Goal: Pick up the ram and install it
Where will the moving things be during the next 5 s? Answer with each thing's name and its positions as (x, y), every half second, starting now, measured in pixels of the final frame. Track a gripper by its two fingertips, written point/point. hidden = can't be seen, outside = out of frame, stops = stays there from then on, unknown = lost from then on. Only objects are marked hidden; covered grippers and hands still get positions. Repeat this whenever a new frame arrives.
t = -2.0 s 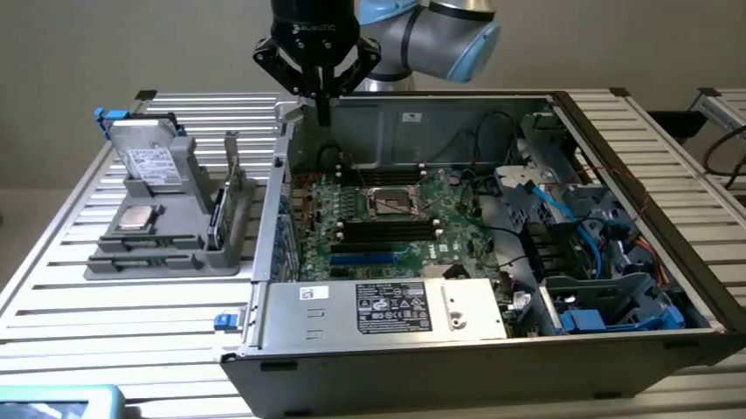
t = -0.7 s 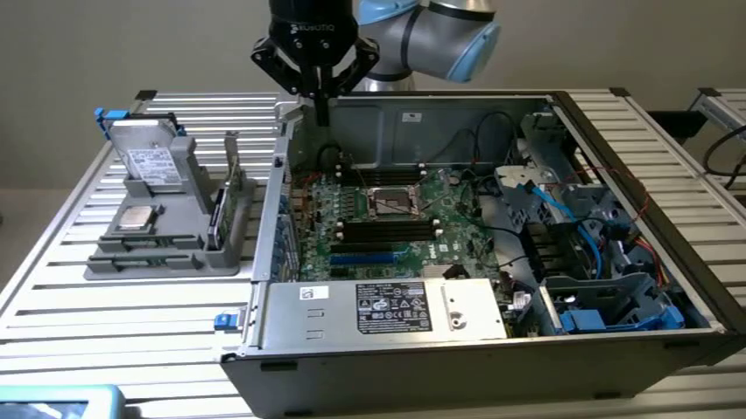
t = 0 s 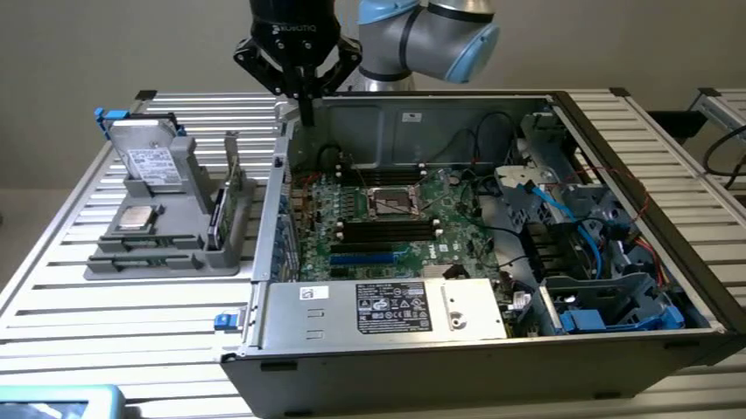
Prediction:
gripper: (310, 122)/(309, 122) (292, 123)/(292, 123) (275, 124)/(275, 124) (256, 125)/(255, 125) (236, 126)/(236, 126) (216, 127)/(216, 127) (198, 130)/(197, 130) (188, 135)/(188, 135) (178, 141)/(178, 141) (164, 145)/(164, 145) (147, 148)/(147, 148)

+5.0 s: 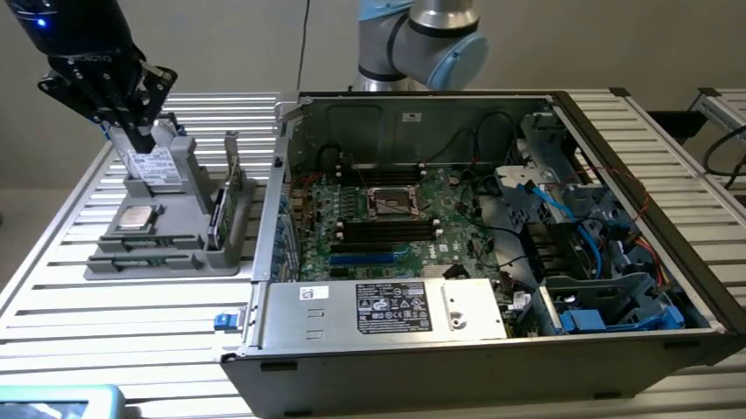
gripper: (147, 148)/(147, 148) (130, 151)/(129, 151) (112, 155)/(111, 155) (97, 158)/(97, 158) (94, 162)/(93, 162) (92, 166)/(92, 166) (94, 171)/(94, 171) (96, 174)/(96, 174) stops

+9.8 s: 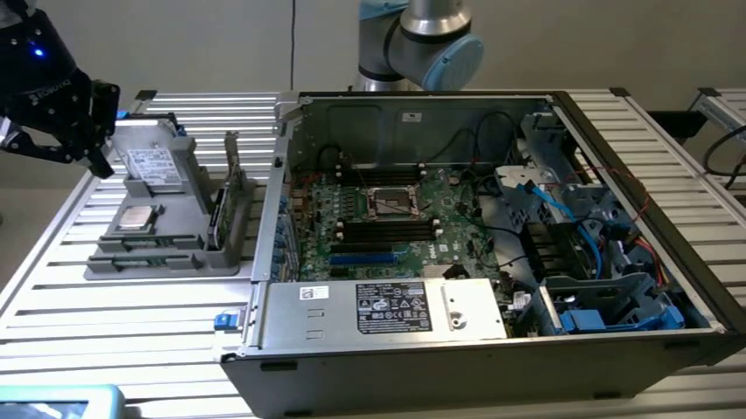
gripper: (104, 174)/(103, 174) (104, 174)/(103, 174) (104, 174)/(103, 174) (104, 173)/(103, 174) (103, 174)/(103, 174) (104, 173)/(103, 175) (108, 168)/(98, 181) (109, 167)/(96, 185) (112, 172)/(100, 190) (115, 177)/(104, 196) (119, 184)/(108, 203)

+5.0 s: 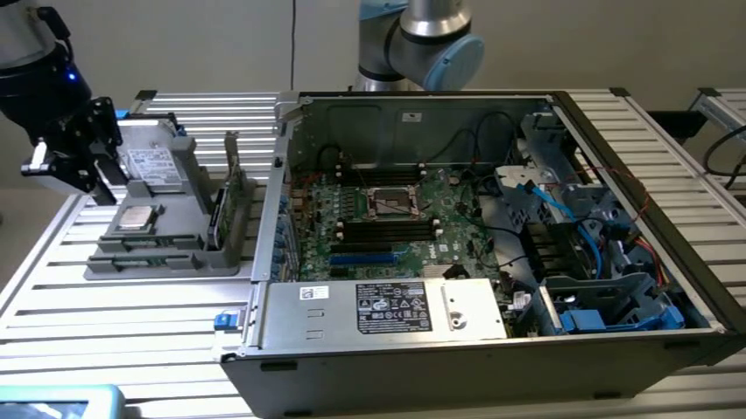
gripper: (119, 184)/(108, 203) (120, 192)/(109, 211) (123, 197)/(112, 216) (126, 201)/(115, 220) (129, 203)/(118, 223) (132, 208)/(122, 227) (135, 213)/(125, 232) (137, 219)/(127, 238) (139, 225)/(129, 245) (142, 230)/(133, 249) (146, 234)/(137, 253)

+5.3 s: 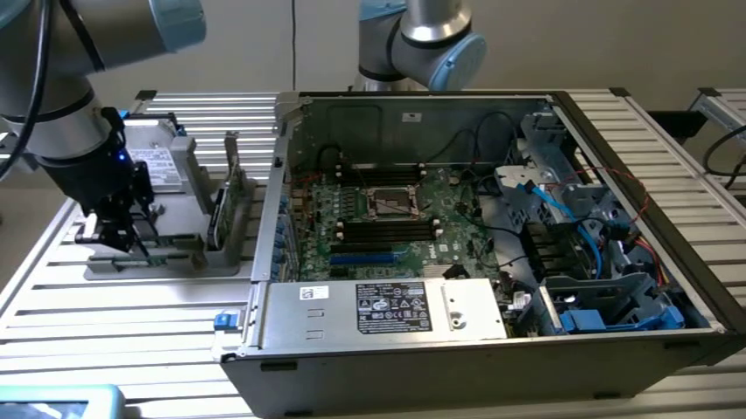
green RAM stick: (142, 262) (142, 262) (142, 262) (142, 262) (142, 262) (142, 262) (141, 260) (134, 250) (126, 240) (118, 229) (112, 222)
gripper: (149, 237)/(140, 256) (152, 241)/(143, 260) (154, 245)/(146, 264) (156, 248)/(148, 267) (157, 249)/(149, 268) (157, 252)/(150, 268) (153, 256)/(151, 259) (146, 247)/(145, 249) (139, 237)/(138, 239) (132, 227)/(131, 229) (124, 216)/(123, 218)

